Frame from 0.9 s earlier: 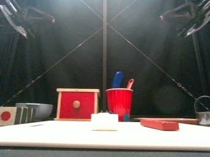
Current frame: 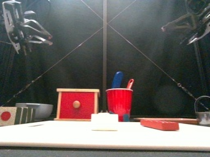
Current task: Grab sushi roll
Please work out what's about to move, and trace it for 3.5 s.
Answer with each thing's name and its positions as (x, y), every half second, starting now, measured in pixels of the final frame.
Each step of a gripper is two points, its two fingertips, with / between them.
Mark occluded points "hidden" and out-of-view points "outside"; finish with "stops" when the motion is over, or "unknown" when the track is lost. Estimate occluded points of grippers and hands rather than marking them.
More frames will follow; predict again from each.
robot's left gripper: (52, 45)/(50, 31) (47, 64)/(50, 46) (36, 85)/(44, 68) (18, 95)/(31, 81) (13, 95)/(31, 84) (16, 104)/(36, 95) (18, 112)/(39, 106) (18, 114)/(36, 109)
robot's right gripper: (167, 23)/(167, 24) (167, 26)/(167, 26) (166, 27)/(166, 28) (166, 28)/(165, 29) (164, 31)/(164, 32) (164, 33)/(164, 33) (165, 35)/(165, 36) (166, 36)/(165, 36)

